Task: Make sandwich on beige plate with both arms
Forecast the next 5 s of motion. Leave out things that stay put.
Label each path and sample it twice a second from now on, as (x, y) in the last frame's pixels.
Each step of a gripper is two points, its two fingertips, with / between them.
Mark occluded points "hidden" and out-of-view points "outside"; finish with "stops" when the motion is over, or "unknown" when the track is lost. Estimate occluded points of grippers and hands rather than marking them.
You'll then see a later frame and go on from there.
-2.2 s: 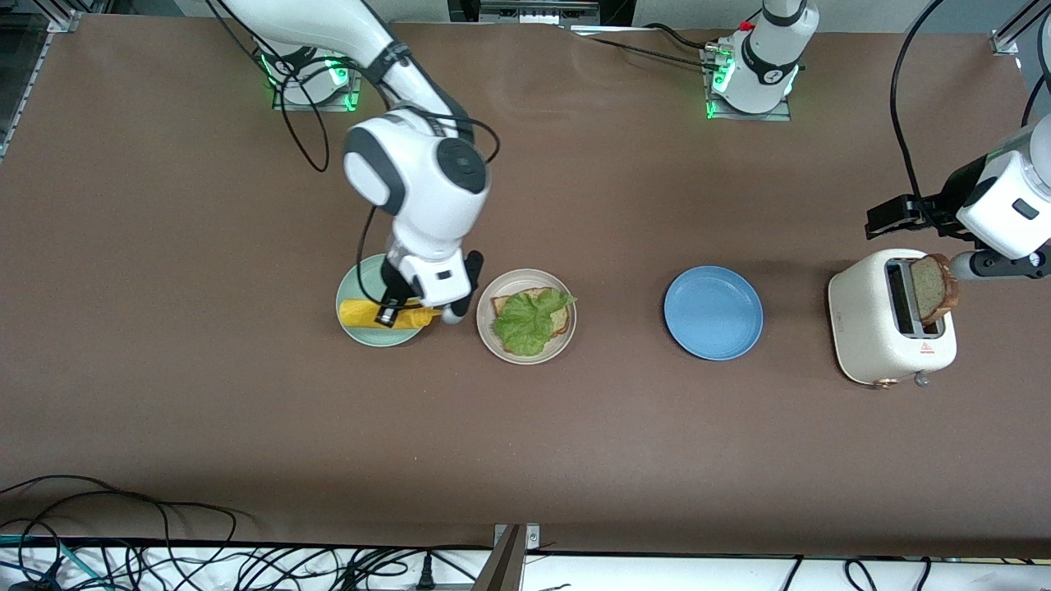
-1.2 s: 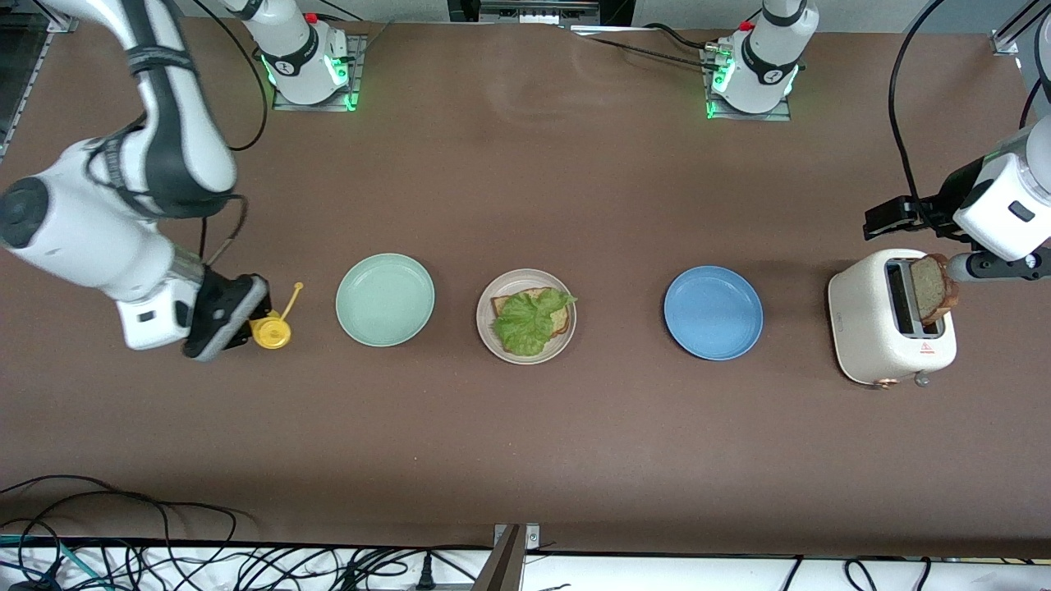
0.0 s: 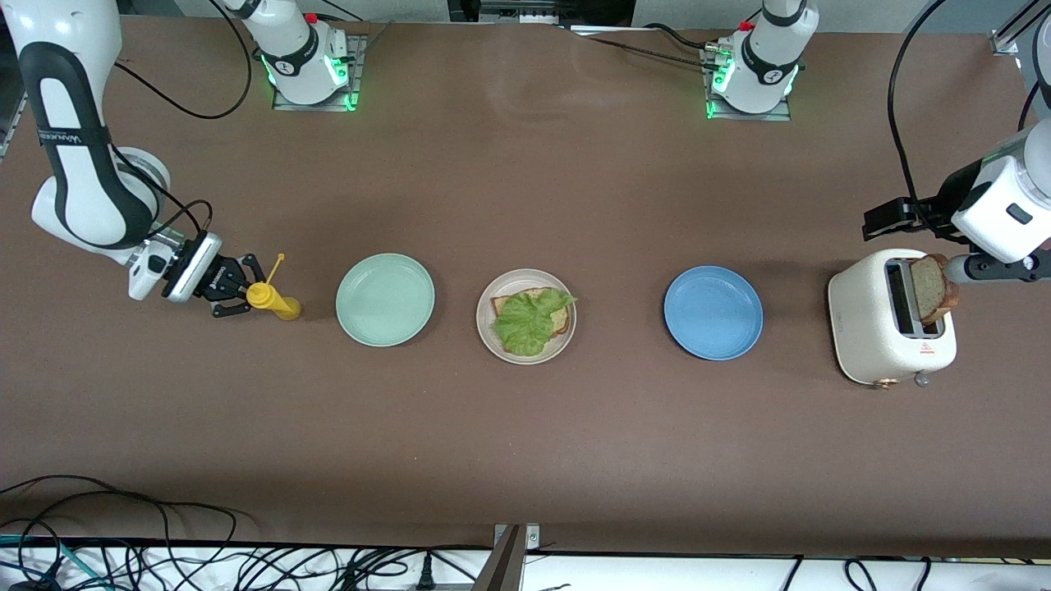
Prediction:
slice of bread: (933, 289) (933, 289) (933, 289) (933, 289) (933, 289) (933, 289) (933, 289) (933, 289) (933, 289) (940, 290) (886, 274)
robot's left gripper: (867, 233)/(932, 230) (866, 234)/(931, 231) (865, 234)/(930, 232) (867, 235)/(932, 232) (896, 241)/(961, 241) (936, 275)/(995, 277) (927, 284)/(981, 287) (911, 283)/(962, 287) (918, 282)/(945, 285) (943, 284)/(950, 285) (952, 266)/(957, 268)
robot's right gripper: (278, 307)/(279, 305) (288, 304)/(289, 302) (277, 317)/(292, 290) (244, 320)/(267, 280) (228, 310)/(248, 268) (193, 291)/(220, 249) (155, 267)/(192, 232) (113, 242)/(166, 224) (101, 225)/(163, 225) (45, 204)/(104, 209) (52, 205)/(116, 210)

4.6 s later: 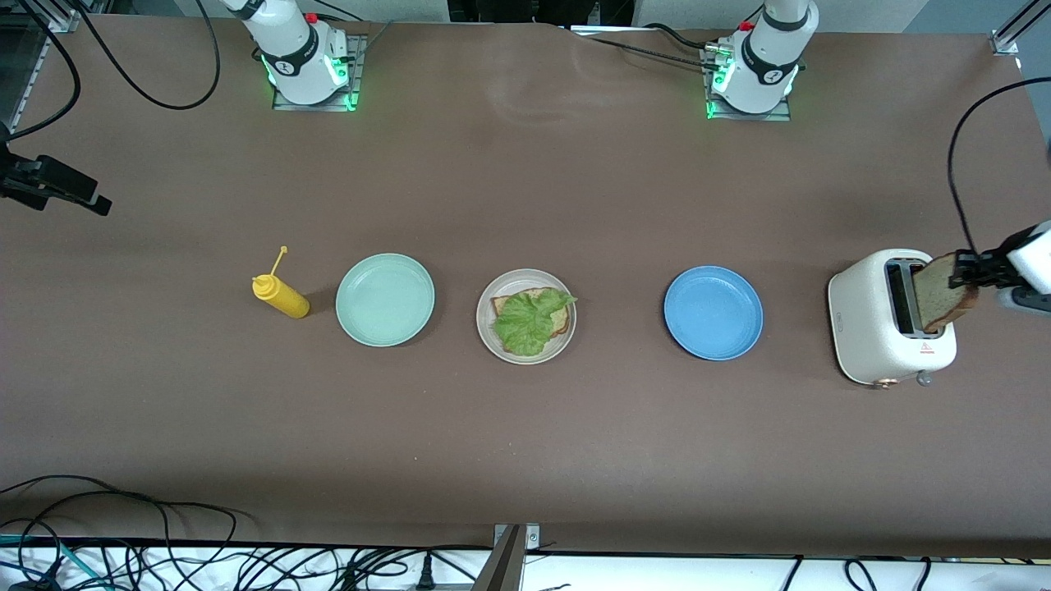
slice of bread: (944, 291) (875, 271) (791, 261) (684, 266) (597, 277) (537, 291) (522, 301) (521, 306) (524, 308) stops
robot's left gripper: (951, 283)/(958, 284) (932, 262)/(936, 264) (805, 250)/(807, 253) (698, 257)/(700, 258) (606, 273)/(609, 274) (545, 282)/(549, 283) (528, 293)/(532, 293) (528, 297)/(536, 297) (530, 303)/(561, 303) (565, 309)/(603, 311) (640, 310)/(682, 312)

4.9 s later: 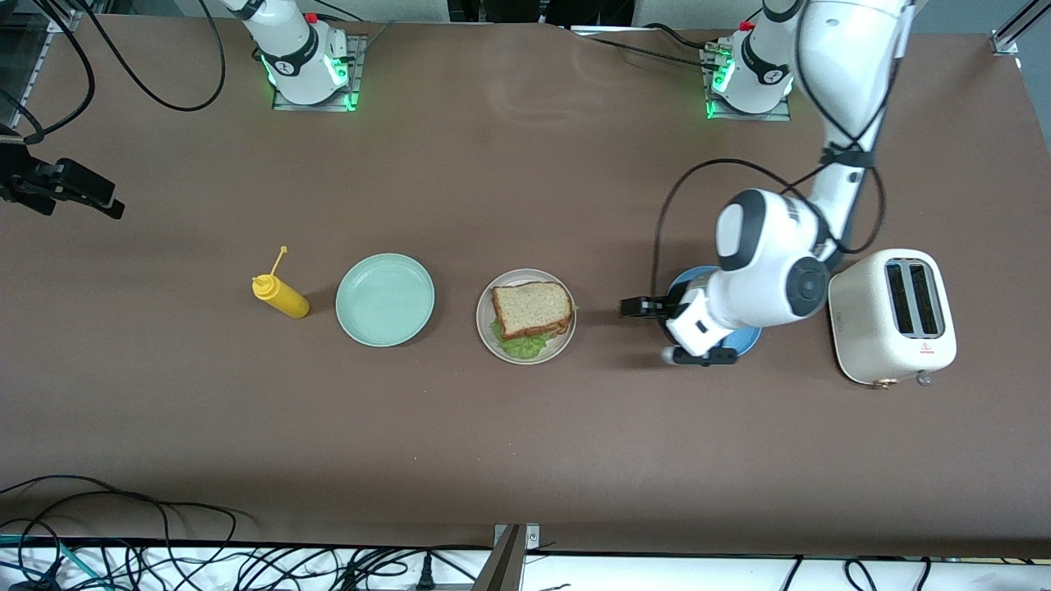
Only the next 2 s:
robot's left gripper: (621, 311)/(661, 313) (718, 293)/(766, 296) (790, 287)/(844, 286) (851, 248)/(910, 244) (897, 171)/(962, 169)

